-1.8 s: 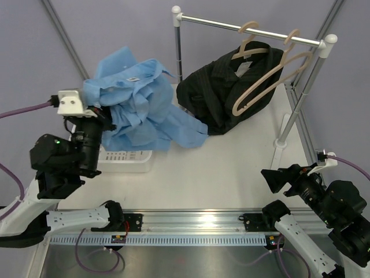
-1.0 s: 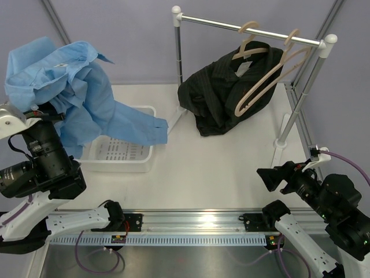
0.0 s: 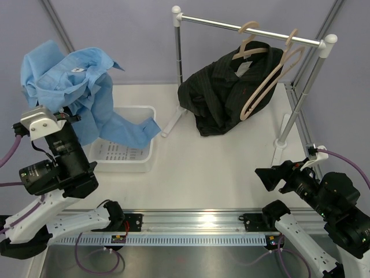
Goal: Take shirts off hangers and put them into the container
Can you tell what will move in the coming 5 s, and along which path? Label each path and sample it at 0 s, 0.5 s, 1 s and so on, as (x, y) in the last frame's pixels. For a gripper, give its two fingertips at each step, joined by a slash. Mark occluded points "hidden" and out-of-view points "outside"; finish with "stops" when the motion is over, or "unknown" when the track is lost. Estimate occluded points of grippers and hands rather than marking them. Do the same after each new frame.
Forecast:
light blue shirt: (81, 96) (118, 115) (124, 129) (120, 134) stops
black pinstriped shirt: (228, 89) (228, 89) (228, 89) (228, 89) (228, 89) (228, 89) (228, 89) (233, 90) (239, 92) (244, 94) (228, 102)
beige hanger: (237, 66) (237, 66) (237, 66) (237, 66) (237, 66) (237, 66) (237, 66) (243, 66) (249, 67) (256, 68) (244, 71)
robot's left gripper: (46, 83)/(47, 83) (104, 101)/(105, 101) (97, 135)/(100, 134) (106, 151)/(123, 139) (101, 113)/(120, 108) (166, 73)/(181, 85) (194, 69)/(208, 82) (207, 77)/(212, 81) (218, 51)/(225, 56) (221, 68)/(228, 72) (209, 65)/(216, 70)
robot's right gripper: (257, 169)/(273, 166) (260, 171)/(275, 167) (262, 172)/(277, 169) (265, 174)/(280, 169) (264, 174)/(278, 169) (261, 170)/(275, 166) stops

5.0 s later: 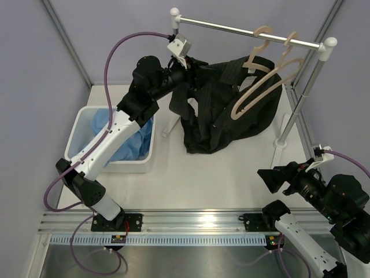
black pinstriped shirt: (227, 103) (229, 104) (233, 103) (234, 100) (234, 93) (230, 101) (203, 125) (186, 155) (187, 169) (192, 170) (197, 169)
beige hanger: (243, 72) (247, 71) (249, 70) (248, 67) (247, 56) (242, 71) (207, 104) (189, 137) (195, 151) (203, 152) (209, 149)
beige hanger: (268, 82) (273, 76) (277, 80) (276, 78) (270, 75) (269, 73) (272, 75) (272, 75) (275, 75) (277, 75) (278, 75)
robot's left gripper: (209, 65)/(216, 70) (222, 72)/(231, 88) (215, 77)/(226, 91) (218, 80)/(218, 80) (220, 64)/(220, 64) (224, 66)/(224, 67) (186, 108)/(186, 108) (155, 149)/(155, 150) (160, 165)/(160, 165) (158, 165)/(159, 165) (155, 169)/(162, 177)
robot's right gripper: (259, 170)/(275, 167) (260, 171)/(275, 167) (260, 171)/(275, 167) (259, 171)/(274, 168) (258, 171)/(273, 168) (258, 170)/(273, 167) (252, 165)/(266, 162) (229, 144)/(242, 142) (200, 130)/(214, 126) (202, 123)/(205, 122) (212, 114)/(216, 113)

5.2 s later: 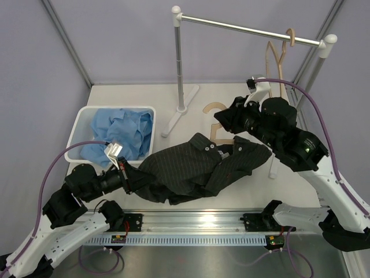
black pinstriped shirt: (199, 169) (199, 171) (202, 177) (211, 184) (223, 189) (226, 193) (226, 191) (223, 188) (217, 184) stops
beige hanger: (212, 149) (227, 149) (240, 152) (239, 150) (232, 149) (221, 155) (221, 155) (193, 142) (165, 120) (200, 88) (222, 67)
robot's left gripper: (155, 176)/(155, 176) (138, 171)/(138, 171) (122, 169)/(122, 169) (146, 179)/(146, 179) (159, 164)/(167, 175) (137, 144)/(149, 166) (159, 150)/(164, 160) (148, 153)/(148, 154) (132, 136)/(132, 136) (197, 81)/(197, 81) (212, 74)/(212, 74)
robot's right gripper: (218, 114)/(222, 113) (245, 117)/(249, 117) (273, 125)/(276, 126) (301, 136)/(304, 137) (244, 110)/(248, 110) (238, 121)/(242, 119) (234, 126)/(237, 124) (237, 127)/(256, 118) (267, 136)/(280, 132) (277, 153)/(277, 153) (278, 159)/(278, 159)

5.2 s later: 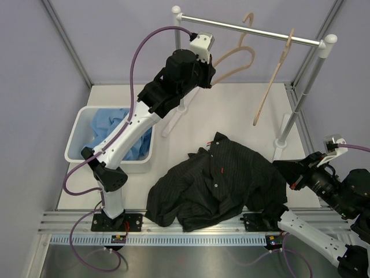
black pinstriped shirt: (217, 184) (217, 184) (217, 184) (217, 184) (217, 184) (222, 184) (225, 178) (184, 139) (105, 110) (78, 115) (87, 121)
beige hanger: (230, 60) (228, 60) (225, 63) (223, 68) (228, 59) (225, 65) (226, 63) (223, 65) (224, 65) (222, 65) (221, 66)
robot's left gripper: (213, 70)/(214, 70) (209, 72)/(209, 72) (205, 78)/(205, 78) (188, 86)/(204, 92) (176, 153)/(194, 162) (193, 187)/(210, 197) (208, 183)/(208, 183) (173, 113)/(173, 113) (60, 60)/(60, 60) (33, 50)/(33, 50) (76, 70)/(77, 70)
robot's right gripper: (275, 160)/(275, 160) (274, 161)/(274, 161) (273, 161)/(273, 161) (272, 161)/(272, 161) (258, 159)/(270, 155) (259, 163)/(270, 158) (262, 165)/(271, 161) (262, 165)/(271, 161) (255, 163)/(265, 159) (232, 157)/(243, 152) (177, 157)/(193, 146)

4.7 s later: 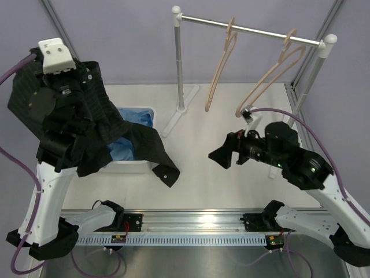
black pinstriped shirt: (84, 120) (89, 122) (95, 124) (101, 126) (102, 127) (106, 129) (114, 133) (112, 131) (117, 135) stops
robot's left gripper: (57, 59)/(57, 59) (75, 73)/(75, 73) (78, 78)/(79, 78) (79, 78)/(80, 78) (79, 81)/(81, 81) (85, 87)/(88, 86) (88, 98)/(89, 98) (100, 82)/(100, 82) (110, 119)/(110, 118) (104, 141)/(110, 135) (108, 142)/(109, 141)
robot's right gripper: (210, 155)/(225, 146) (169, 155)/(185, 145) (165, 163)/(179, 154) (159, 169)/(174, 159) (169, 165)/(177, 162) (177, 161)/(177, 161) (158, 127)/(158, 127) (118, 127)/(118, 127) (119, 135)/(119, 135) (126, 145)/(126, 145) (123, 153)/(131, 147)

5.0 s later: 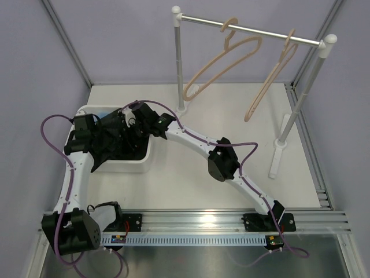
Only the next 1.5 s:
robot's left gripper: (107, 142)/(109, 140) (111, 142)/(111, 142) (106, 148)/(113, 143) (82, 127)/(101, 112)
robot's right gripper: (124, 152)/(130, 147) (122, 128)/(137, 115) (152, 131)/(168, 112) (177, 145)/(196, 130)

